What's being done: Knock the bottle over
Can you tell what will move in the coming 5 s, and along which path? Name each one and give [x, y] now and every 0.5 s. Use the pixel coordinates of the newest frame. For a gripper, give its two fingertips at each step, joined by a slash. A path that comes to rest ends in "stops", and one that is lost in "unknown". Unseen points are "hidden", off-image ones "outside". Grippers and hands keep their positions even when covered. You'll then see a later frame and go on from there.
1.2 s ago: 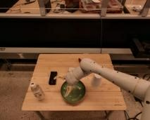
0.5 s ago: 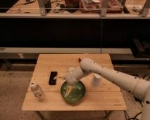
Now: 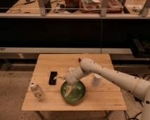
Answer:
robot's right gripper: [64, 94]/[54, 79] [64, 94]/[54, 79] [65, 94]/[55, 79] [64, 77]/[56, 67] [54, 68]/[49, 63] [51, 68]/[45, 63] [27, 74]/[19, 71] [13, 82]/[3, 81] [11, 91]/[2, 92] [15, 95]/[6, 97] [17, 93]/[9, 95]

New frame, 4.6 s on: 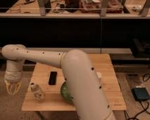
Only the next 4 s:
white plastic bottle: [37, 92] [37, 92] [37, 92] [37, 92] [37, 92] [37, 92] [39, 92] [42, 94] [32, 92]
robot's right gripper: [16, 94]/[7, 96] [17, 93]/[9, 95] [18, 98]/[10, 100] [18, 102]/[10, 104] [19, 103]/[12, 105] [20, 103]/[13, 105] [24, 104]/[17, 106] [37, 110]/[31, 111] [49, 112]/[44, 110]

